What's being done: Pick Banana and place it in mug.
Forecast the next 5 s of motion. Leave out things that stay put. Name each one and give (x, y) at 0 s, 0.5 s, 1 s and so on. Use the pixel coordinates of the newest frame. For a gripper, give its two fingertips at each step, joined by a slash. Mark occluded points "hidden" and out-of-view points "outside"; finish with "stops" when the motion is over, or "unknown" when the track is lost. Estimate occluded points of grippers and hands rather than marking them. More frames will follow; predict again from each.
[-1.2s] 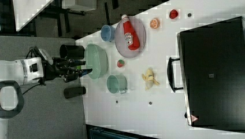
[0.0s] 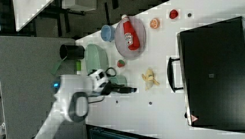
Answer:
peeled toy banana: (150, 79) (150, 79) (147, 80) (139, 81) (132, 83) (117, 84) (100, 86) (100, 86) (105, 86) (111, 85) (116, 84)
black two-finger gripper: (137, 90)/(131, 88) (148, 83)/(144, 81) (153, 80)/(148, 78) (146, 83)/(142, 81) (139, 86)/(135, 85) (125, 89)/(120, 87) (107, 91)/(102, 90) (106, 91)/(101, 90) (110, 91)/(106, 90) (112, 89)/(108, 88) (109, 86)/(104, 85)

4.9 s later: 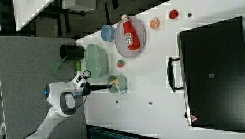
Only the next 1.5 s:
black two-finger gripper: (112, 86)/(108, 86) (100, 85)/(92, 82) (94, 87)/(83, 80) (96, 95)/(84, 81)

